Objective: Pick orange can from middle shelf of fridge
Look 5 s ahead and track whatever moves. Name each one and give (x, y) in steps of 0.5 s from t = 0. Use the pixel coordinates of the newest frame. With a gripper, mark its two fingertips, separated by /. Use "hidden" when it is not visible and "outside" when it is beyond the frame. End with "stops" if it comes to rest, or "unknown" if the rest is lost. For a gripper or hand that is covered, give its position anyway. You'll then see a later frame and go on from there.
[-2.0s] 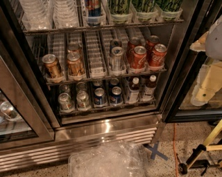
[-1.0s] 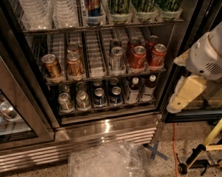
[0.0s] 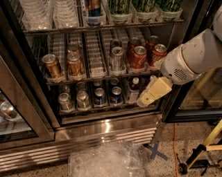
robot gripper: (138, 104)/(154, 64) (122, 108)/(141, 69) (100, 118)/(122, 80) (88, 113)/(114, 73) (75, 115)/(105, 78) (57, 118)/(92, 87) (44, 125)/(83, 99) (15, 119)/(62, 90) (5, 99)/(58, 71) (15, 96)/(65, 70) (17, 97)/(67, 72)

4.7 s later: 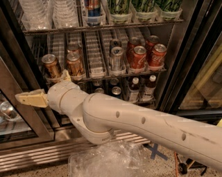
robot gripper: (16, 96)/(66, 71) (18, 98)/(67, 73) (20, 97)/(71, 73) (24, 94)/(76, 71) (31, 90)/(84, 71) (39, 86)/(93, 73) (47, 83)/(99, 75) (52, 81)/(103, 75) (54, 81)/(104, 75) (59, 79)/(104, 74) (68, 74)/(101, 73)

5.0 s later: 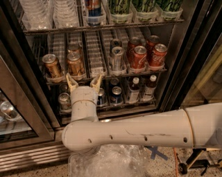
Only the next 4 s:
orange can: (75, 65) (75, 65) (75, 65) (75, 65) (76, 65) (77, 65) (77, 64) (74, 64) (67, 60)
robot gripper: (68, 74)/(101, 73) (65, 71)/(98, 70) (64, 68)/(95, 66) (63, 65)/(93, 62) (64, 62)/(91, 60) (65, 61)/(88, 58) (67, 59)/(86, 57) (63, 58)/(83, 55) (54, 55)/(76, 51)

